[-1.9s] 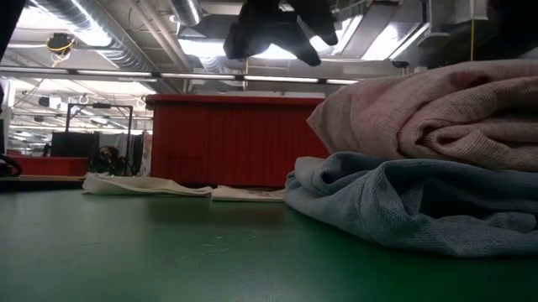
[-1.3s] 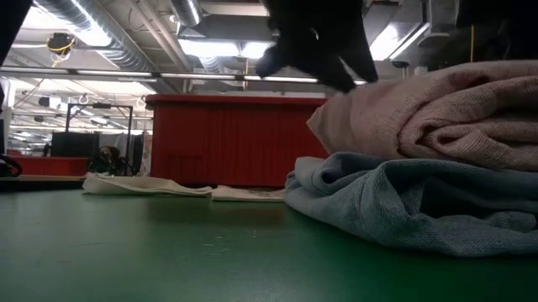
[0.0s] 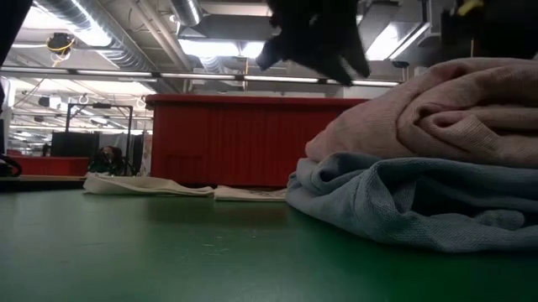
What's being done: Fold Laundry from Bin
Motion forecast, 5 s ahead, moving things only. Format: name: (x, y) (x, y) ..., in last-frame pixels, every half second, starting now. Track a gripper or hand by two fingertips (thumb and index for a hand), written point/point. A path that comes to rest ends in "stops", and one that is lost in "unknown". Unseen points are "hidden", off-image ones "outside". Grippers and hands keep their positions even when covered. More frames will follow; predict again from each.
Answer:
folded pink cloth: (444, 119) (444, 119) (441, 133) (438, 146) (437, 141) (439, 137) (446, 131) (446, 130) (441, 133) stops
robot's left gripper: (351, 89)/(364, 80) (388, 19)/outside (424, 132)/(451, 125) (420, 180)/(446, 182) (430, 96)/(457, 83) (401, 64)/(419, 54) (364, 146)/(377, 146) (361, 162)/(373, 163) (401, 112)/(415, 108) (408, 104)/(423, 99) (421, 87)/(437, 80)
robot's right gripper: (483, 108)/(482, 112) outside/(524, 43) outside outside outside (507, 62)/(494, 63) (484, 158)/(479, 151) (485, 183)/(481, 176) (485, 149)/(480, 144) (476, 135)/(472, 132) (477, 135)/(473, 132)

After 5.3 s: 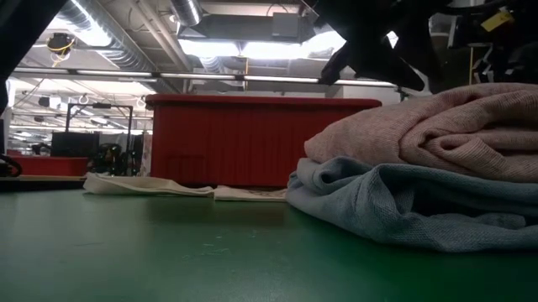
robot's left gripper: (424, 85)/(440, 77) (423, 80)/(438, 71) (328, 52)/(336, 50) (299, 55)/(306, 54) (255, 100)/(261, 100) (223, 153)/(229, 152) (226, 169)/(232, 168) (227, 188)/(233, 188) (231, 187)/(237, 186) (238, 185)/(239, 184) (271, 146)/(271, 146)
robot's right gripper: (477, 135)/(473, 132) (497, 142)/(490, 139) (493, 140)/(486, 138) (477, 135)/(475, 134) (452, 144)/(456, 143) (447, 144)/(452, 145) (448, 144)/(452, 145) (444, 144)/(449, 146) (438, 145)/(444, 146) stops

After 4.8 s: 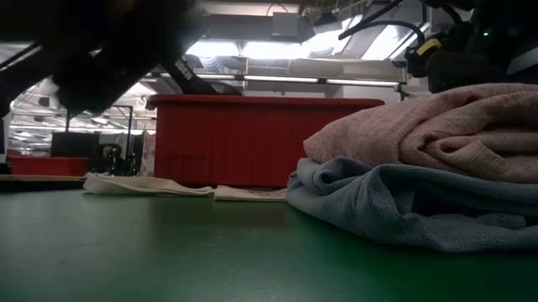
cream fabric bag: hidden hidden hidden hidden hidden hidden hidden hidden hidden (307, 102) (325, 61)
human hand: outside outside outside (91, 81)/(105, 50) (82, 102)/(100, 72) (66, 137)/(93, 108) (57, 158)/(88, 130) outside outside outside outside
robot's left gripper: (262, 165)/(262, 165) (276, 121)/(276, 121) (259, 135)/(263, 134) (224, 155)/(234, 155) (227, 179)/(237, 179) (229, 185)/(239, 185) (244, 186)/(245, 185) (277, 161)/(277, 161) (289, 122)/(289, 122) (302, 83)/(302, 83) (317, 38)/(317, 38)
robot's right gripper: (438, 145)/(444, 146) (439, 145)/(444, 146) (439, 145)/(444, 146) (439, 145)/(444, 146) (439, 145)/(444, 146) (436, 147)/(441, 148) (433, 145)/(438, 147) (433, 145)/(438, 147) (433, 145)/(438, 147) (445, 143)/(449, 146) (435, 92)/(438, 100)

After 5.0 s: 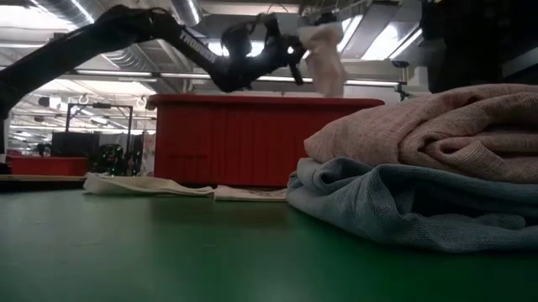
cream fabric bag: (325, 61) (355, 23) (384, 5) (384, 5) (383, 6) (381, 6) (387, 3) (411, 19) (423, 40) (431, 61) (438, 77)
robot's left gripper: (317, 38)/(317, 38) outside outside outside outside outside outside outside (379, 49)/(375, 36) (376, 61)/(375, 55) (391, 51)/(390, 47)
robot's right gripper: (435, 92)/(438, 100) (416, 37)/(421, 44) (414, 15)/(417, 20) (406, 19)/(408, 23) (406, 17)/(407, 22) (401, 17)/(403, 20) outside outside outside outside outside

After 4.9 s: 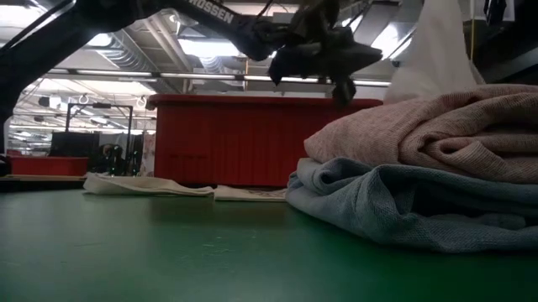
cream fabric bag: (437, 77) (442, 77) (440, 77) (440, 77) (440, 77) (440, 77) (440, 77) (422, 77) (394, 87) (391, 95) (399, 86)
robot's left gripper: (380, 53)/(379, 51) (425, 76)/(431, 68) (427, 74)/(443, 64) (443, 72)/(463, 59) (451, 113)/(472, 103) (443, 127)/(464, 118) (442, 126)/(452, 123) (408, 104)/(408, 104) (319, 76)/(319, 76) (284, 81)/(284, 81) (277, 65)/(277, 65)
robot's right gripper: outside outside outside outside outside outside outside outside (445, 6)/(445, 6) (494, 17)/(494, 17) outside

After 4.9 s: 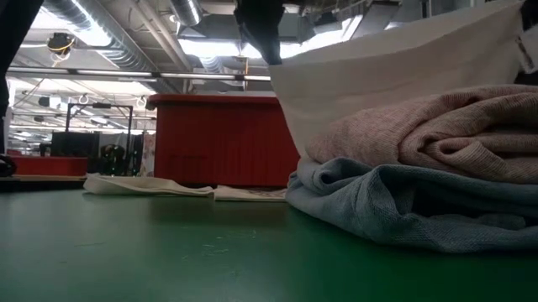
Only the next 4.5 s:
cream fabric bag: (399, 88) (399, 75) (408, 77) (402, 94) (404, 112) (405, 128) (405, 128) (405, 128) (406, 128) (412, 128)
robot's left gripper: (279, 71)/(279, 71) (273, 40)/(273, 40) (272, 37)/(272, 37) (264, 78)/(264, 78) (262, 102)/(261, 100) (257, 96)/(253, 92) (275, 69)/(274, 64) (341, 92)/(344, 86) (345, 164)/(350, 159) (371, 164)/(376, 159)
robot's right gripper: outside outside outside outside outside outside (523, 7)/(517, 32) (526, 23)/(513, 45) (507, 36)/(494, 55) (504, 38)/(492, 56)

